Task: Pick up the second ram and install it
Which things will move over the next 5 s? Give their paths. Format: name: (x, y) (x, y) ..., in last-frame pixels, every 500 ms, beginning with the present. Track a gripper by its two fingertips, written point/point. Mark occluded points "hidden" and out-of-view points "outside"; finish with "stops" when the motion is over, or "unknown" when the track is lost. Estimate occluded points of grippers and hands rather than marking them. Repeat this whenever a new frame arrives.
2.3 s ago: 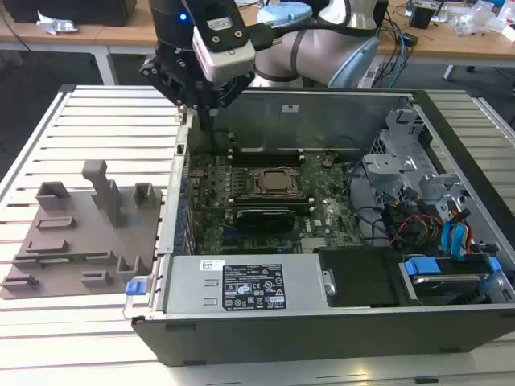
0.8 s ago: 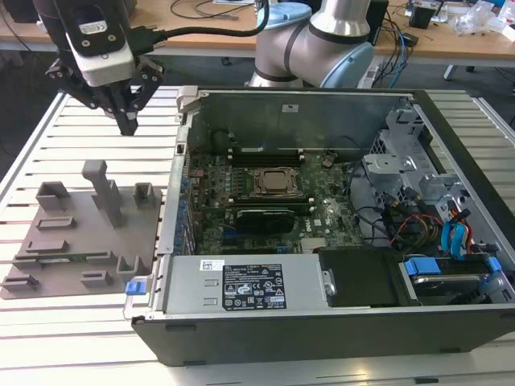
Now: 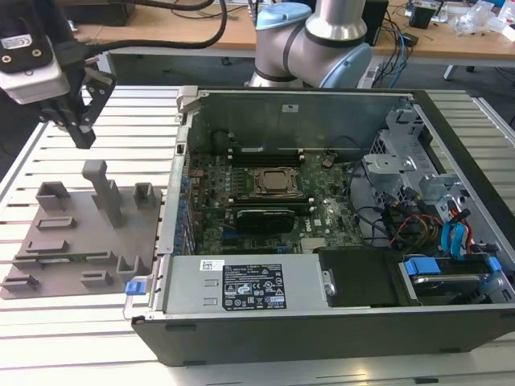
gripper: (92, 143)/(91, 143) (73, 154)/(73, 154) (57, 162)/(57, 162) (45, 169)/(45, 169) (45, 169)/(45, 169) (45, 169)/(45, 169) stops

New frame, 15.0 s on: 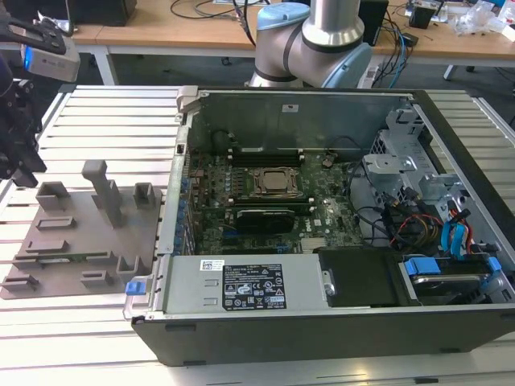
gripper: (44, 172)/(36, 184) (49, 185)/(43, 198) (52, 189)/(45, 202) (55, 194)/(49, 207) (58, 199)/(51, 211) (60, 202)/(54, 215) (63, 207)/(57, 219) (65, 211)/(59, 223) (67, 216)/(61, 228) (68, 223)/(63, 235) (70, 227)/(65, 239)

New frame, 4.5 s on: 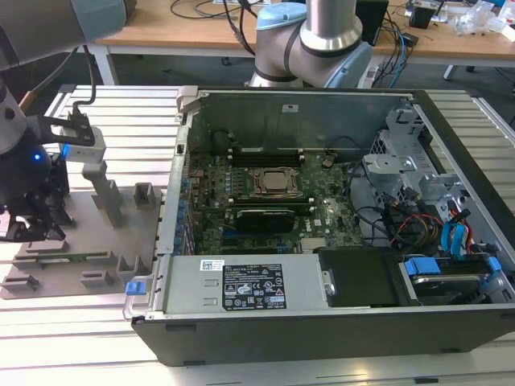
gripper: (68, 223)/(63, 235) (70, 227)/(65, 239) (72, 230)/(67, 242) (73, 229)/(69, 241) (69, 233)/(65, 244) (71, 245)/(67, 257) (74, 250)/(70, 262) (74, 252)/(70, 261) (73, 255)/(72, 258) stops

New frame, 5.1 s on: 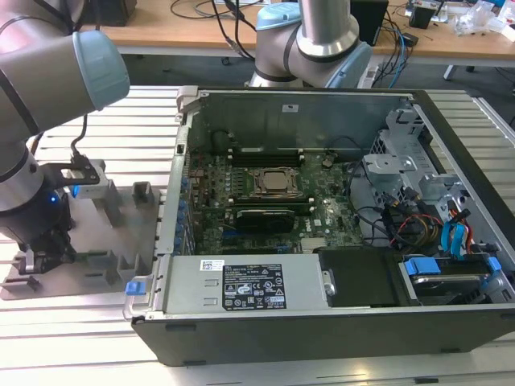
green RAM stick: (64, 257) (65, 257) (64, 256) (61, 252) (57, 246) (53, 240) (49, 235) (46, 231) (42, 226) (36, 218) (31, 211)
gripper: (72, 256)/(71, 258) (72, 256)/(72, 258) (72, 256)/(71, 258) (71, 254)/(70, 256) (62, 243)/(62, 245) (58, 236)/(57, 239) (55, 232)/(54, 235) (52, 229)/(51, 231) (49, 225)/(48, 227) (42, 215)/(41, 218) (35, 206)/(34, 209)

